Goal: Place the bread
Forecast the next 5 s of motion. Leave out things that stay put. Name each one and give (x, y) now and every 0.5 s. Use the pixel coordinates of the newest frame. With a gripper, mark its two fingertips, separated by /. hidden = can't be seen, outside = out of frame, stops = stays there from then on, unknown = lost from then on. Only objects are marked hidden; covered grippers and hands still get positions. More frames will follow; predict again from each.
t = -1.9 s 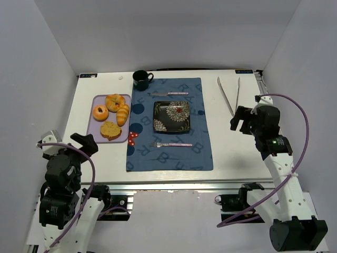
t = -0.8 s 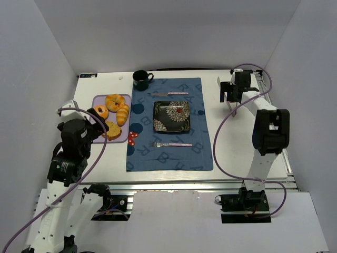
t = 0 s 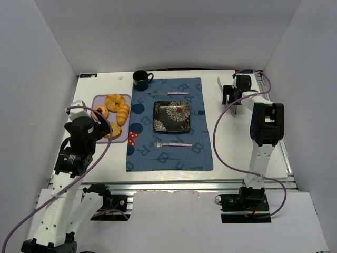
metal tongs: (231, 96) (231, 95) (236, 93) (210, 86) (155, 104) (132, 116) (128, 122) (128, 125) (128, 128) stops
robot's left gripper: (88, 129)/(106, 121) (89, 128)/(107, 120) (88, 128)/(107, 121) (73, 130)/(92, 121) (64, 135)/(84, 124) (64, 138)/(84, 127) (63, 141)/(83, 131) (63, 142)/(84, 133) (62, 144)/(83, 134) stops
robot's right gripper: (225, 102)/(238, 103) (225, 98)/(238, 99) (230, 96)/(237, 97) (218, 79)/(227, 79) (150, 108)/(157, 104) (125, 123)/(134, 121) (122, 124)/(132, 123) (124, 127)/(134, 126) (124, 131)/(134, 129) (126, 133)/(136, 131) (128, 132)/(133, 131)

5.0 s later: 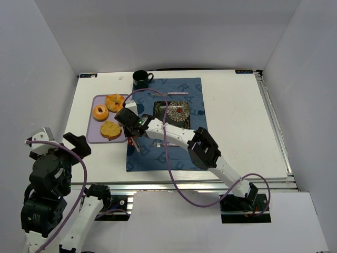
metal tongs: (129, 131) (132, 123) (158, 120) (177, 123) (176, 127) (175, 124) (154, 117) (133, 126) (133, 132) (131, 131) (164, 108)
striped croissant: hidden (122, 99) (145, 101) (162, 107) (163, 114) (164, 117) stops
slice of bread: (111, 130) (111, 130) (111, 130) (111, 130) (111, 130) (111, 130) (111, 130) (111, 130) (111, 130) (110, 127) (142, 92)
robot's right gripper: (128, 132)/(133, 131) (123, 123)/(127, 122) (164, 123)/(168, 123) (173, 123)/(176, 122) (175, 130)/(178, 129) (173, 128)/(183, 125) (149, 121)/(160, 116) (130, 132)/(138, 126) (128, 137)/(135, 132) (130, 135)/(130, 135) (153, 110)/(154, 110)

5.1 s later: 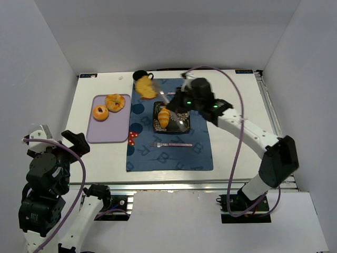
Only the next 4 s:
metal tongs: (168, 105) (184, 117) (194, 125) (196, 125) (202, 123) (215, 118) (233, 114) (230, 106) (230, 105)
slice of bread: (146, 87) (162, 101) (173, 110) (175, 113) stops
robot's left gripper: (60, 143)/(81, 133) (63, 142)/(84, 133) (64, 142)/(85, 133) (64, 142)/(85, 133) (65, 142)/(86, 133) (67, 142)/(87, 133) (70, 141)/(90, 132) (73, 137)/(93, 128) (65, 138)/(86, 129)
robot's right gripper: (166, 108)/(166, 108) (187, 120)/(188, 120) (191, 124)/(191, 124) (191, 127)/(196, 128) (196, 126)/(202, 127) (210, 119)/(218, 121) (229, 117)/(238, 120) (224, 106)/(237, 109) (235, 97)/(252, 101)

